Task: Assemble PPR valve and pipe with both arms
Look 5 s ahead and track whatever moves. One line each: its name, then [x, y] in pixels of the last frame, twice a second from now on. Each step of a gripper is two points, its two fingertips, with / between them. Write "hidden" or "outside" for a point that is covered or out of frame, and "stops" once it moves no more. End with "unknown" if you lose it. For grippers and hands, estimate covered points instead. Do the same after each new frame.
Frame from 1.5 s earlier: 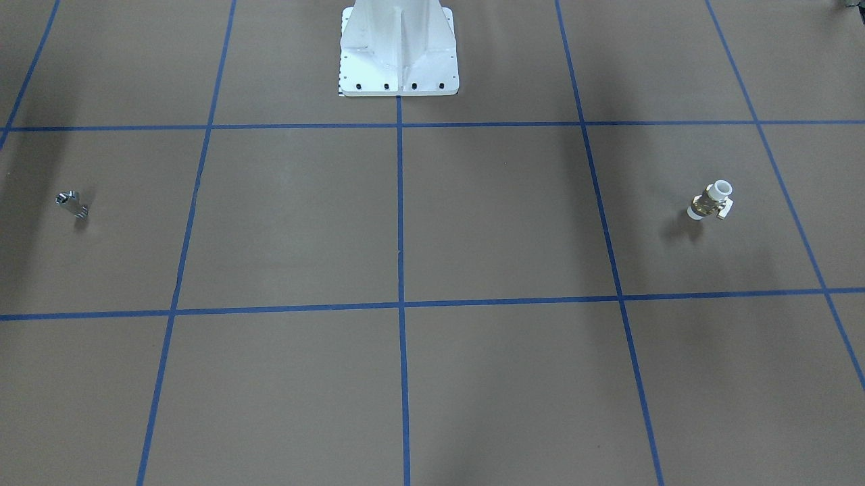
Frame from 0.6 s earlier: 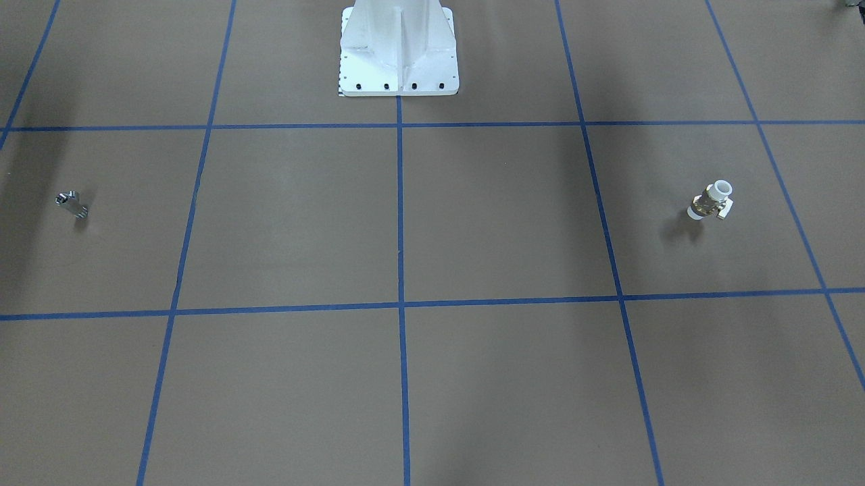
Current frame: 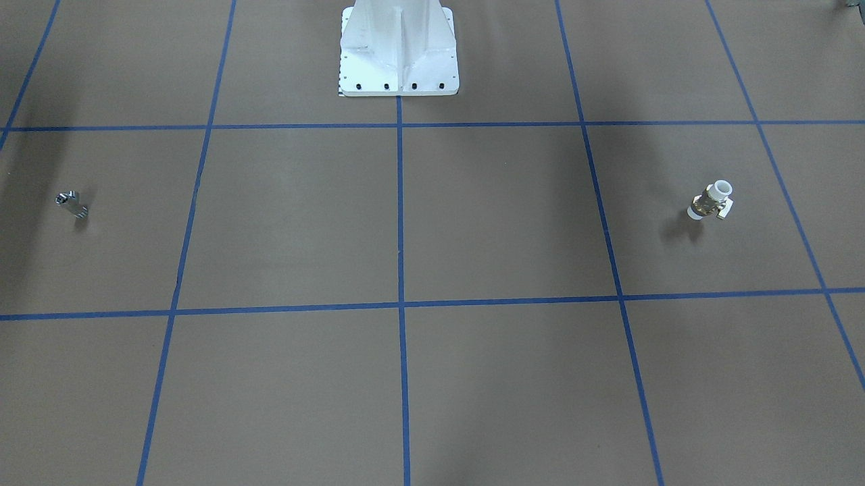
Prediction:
white and brass PPR valve: [711, 200] [711, 200] [711, 200] [711, 200] [711, 200] [710, 200] [679, 199] [614, 196] [550, 194] [498, 193] [451, 194]
robot's left gripper: outside [824, 190]/[772, 177] [760, 191]/[713, 184] [746, 194]/[699, 188] [738, 196]/[693, 191] [726, 198]/[688, 192] [713, 197]/[692, 193] [688, 201]/[666, 198] [578, 197]/[557, 195] [457, 188]/[436, 189] [411, 189]/[389, 190]

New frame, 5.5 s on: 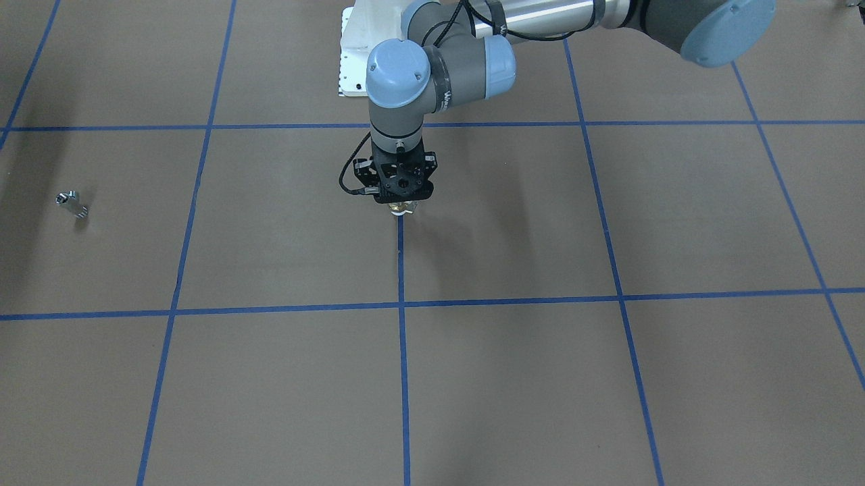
small chrome pipe fitting: [72, 204] [72, 204] [72, 204] [72, 204] [72, 204] [72, 204] [72, 204] [72, 204] [72, 204] [79, 207] [89, 211]
robot's left gripper: [407, 190]/[386, 192] [408, 189]/[385, 191] [412, 187]/[373, 189] [431, 175]/[382, 176] [507, 142]/[457, 136] [630, 134]/[576, 121] [772, 144]/[713, 126] [794, 148]/[733, 130] stops
robot's right gripper: outside outside outside outside outside outside [14, 168]/outside [64, 182]/[17, 180] [84, 198]/[38, 197] [88, 201]/[49, 201] [80, 202]/[66, 202]

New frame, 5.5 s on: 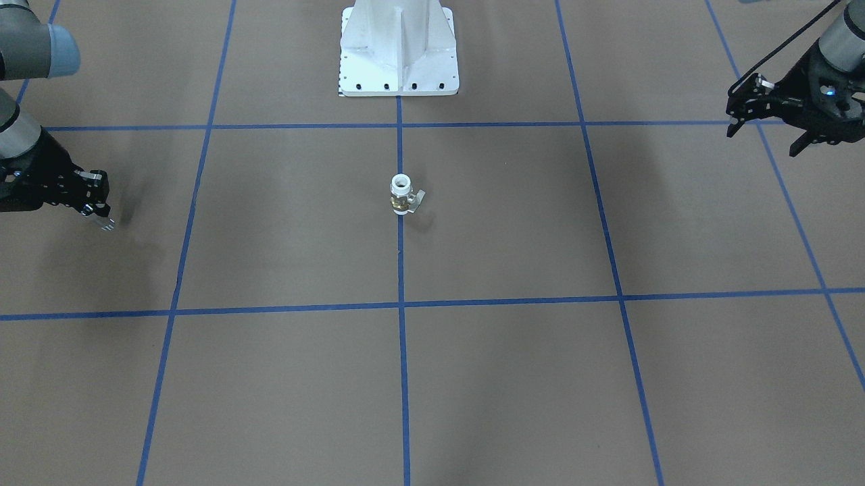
small chrome pipe fitting: [100, 216] [172, 213] [244, 210] [311, 194] [378, 178] [392, 175] [396, 173] stops
robot's left gripper: [790, 153]/[732, 135] outside/[805, 150] outside stops
robot's right gripper: [108, 216]/[94, 216] [162, 226]/[147, 225] [259, 208]/[244, 205] [335, 183]/[321, 180] [391, 175]/[376, 170] [410, 182]/[396, 177] [407, 177]/[393, 172] stops

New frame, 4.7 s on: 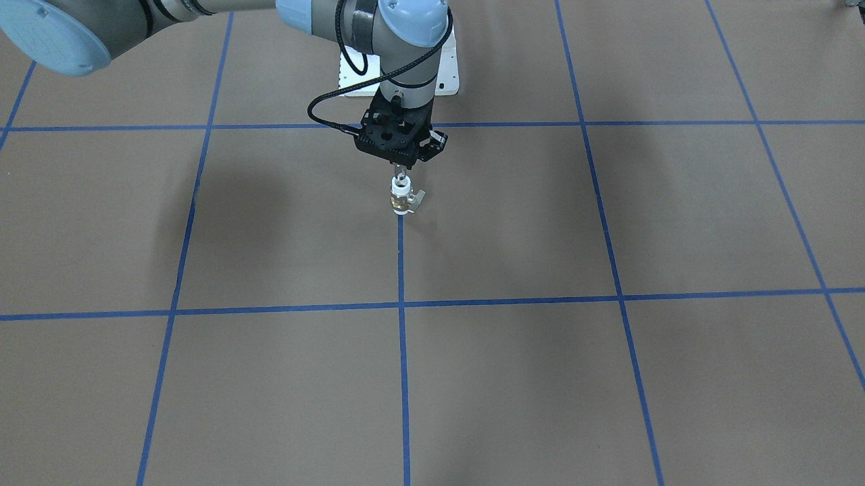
robot's right gripper: [410, 171]/[396, 166] [410, 172]/[396, 167] [410, 174]/[396, 170] [411, 176]/[396, 171] [409, 175]/[395, 171] [412, 181]/[398, 177] [423, 189]/[379, 178] [420, 192]/[371, 181] [332, 207]/[274, 198] [175, 232]/[104, 228] [1, 231]/outside

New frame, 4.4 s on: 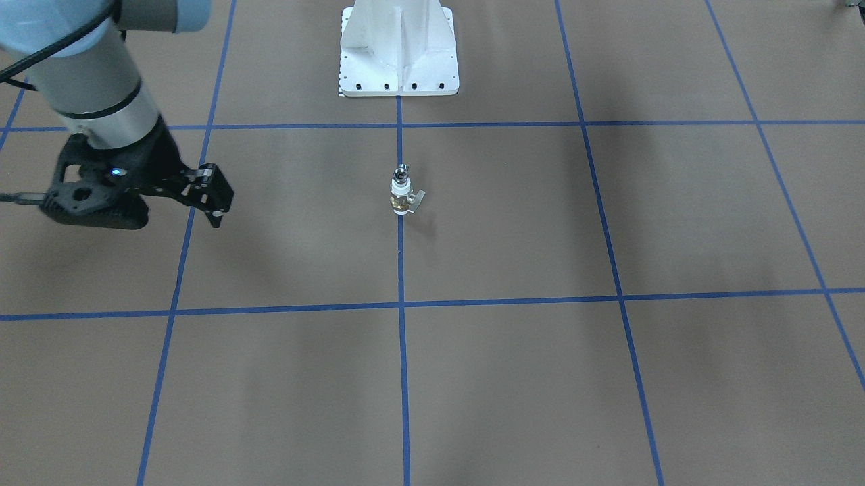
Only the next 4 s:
robot's right gripper: [201, 228]/[132, 223] [27, 234]/outside outside outside outside outside outside stops

